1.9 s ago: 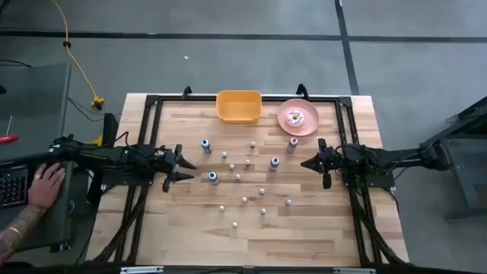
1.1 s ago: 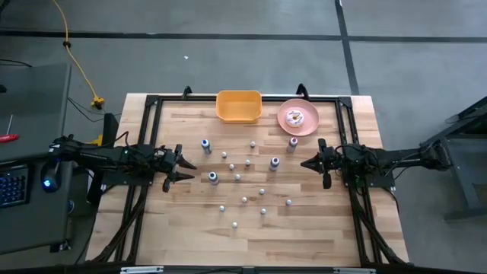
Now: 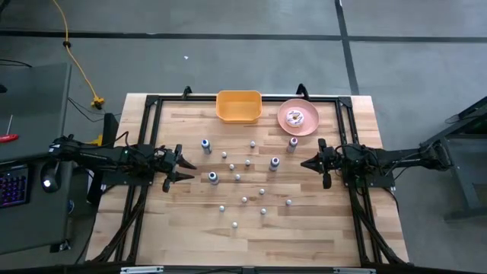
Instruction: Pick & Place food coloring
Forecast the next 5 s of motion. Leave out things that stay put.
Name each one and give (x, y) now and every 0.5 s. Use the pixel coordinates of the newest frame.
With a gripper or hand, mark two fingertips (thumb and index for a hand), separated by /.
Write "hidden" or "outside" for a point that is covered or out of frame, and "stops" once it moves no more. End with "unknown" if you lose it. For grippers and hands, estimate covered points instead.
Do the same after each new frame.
robot's right gripper: (300, 165)/(300, 165) (300, 165)/(300, 165) (300, 165)/(300, 165) (300, 165)/(300, 165) (300, 164)/(300, 164) (301, 150)/(301, 148) (296, 149)/(296, 146) (303, 172)/(304, 169) (307, 193)/(307, 190) (295, 202)/(295, 199) (290, 202)/(290, 199)

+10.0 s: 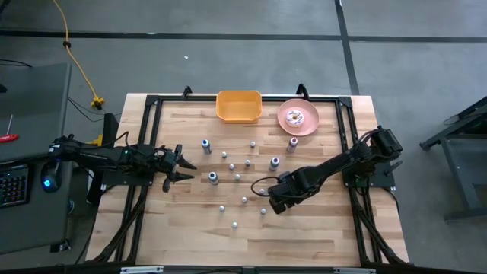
human hand: outside outside outside outside outside (243, 272)/(259, 263) (240, 269)/(251, 252) (235, 264)/(244, 247) (233, 265)/(240, 249) stops
robot's right gripper: (290, 202)/(292, 201) (286, 199)/(287, 198) (270, 163)/(272, 162) (244, 133)/(245, 132) (246, 112)/(247, 111) (253, 93)/(254, 92) (254, 97)/(254, 96) (255, 107)/(256, 106) (256, 113)/(257, 112) stops

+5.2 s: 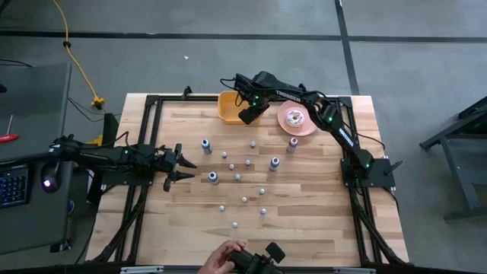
human hand: (233, 265)/(240, 249) (237, 268)/(244, 251) (239, 272)/(251, 269) outside outside outside outside outside outside outside outside
robot's right gripper: (256, 117)/(259, 114) (257, 112)/(260, 109) (254, 109)/(256, 105) (262, 138)/(261, 133) (258, 148)/(257, 141) (254, 149)/(253, 141) (253, 148)/(253, 140) (253, 146)/(253, 141) (253, 145)/(253, 143) (251, 142)/(251, 140) (240, 113)/(241, 111)

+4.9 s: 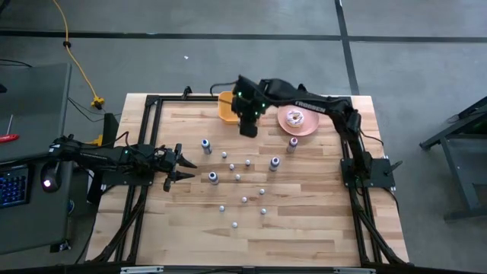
human hand: outside (250, 272)/(265, 269) (257, 272)/(266, 256) (253, 264)/(260, 248) (251, 261)/(257, 244) (250, 262)/(256, 245) (249, 262)/(255, 245) (231, 271)/(242, 267) outside outside outside
robot's right gripper: (241, 121)/(241, 119) (252, 98)/(253, 97) (255, 105)/(256, 104) (255, 108)/(257, 107) (255, 113)/(256, 112) (255, 112)/(258, 110) (255, 107)/(258, 103) (238, 115)/(239, 111) (234, 142)/(234, 138) (228, 153)/(227, 148) (226, 157)/(224, 150)

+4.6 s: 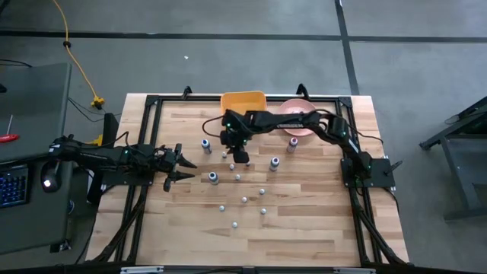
small white ball: (224, 155) (224, 155) (224, 155) (224, 155) (224, 155) (224, 155) (222, 145) (220, 132) hidden hidden hidden
robot's right gripper: (228, 154)/(227, 149) (226, 157)/(224, 150) (224, 158)/(223, 151) (224, 157)/(223, 151) (224, 156)/(223, 153) (224, 155)/(224, 153) (222, 153)/(222, 151) (220, 132)/(220, 130) (224, 119)/(224, 117) (235, 96)/(236, 94) (245, 91)/(246, 90)

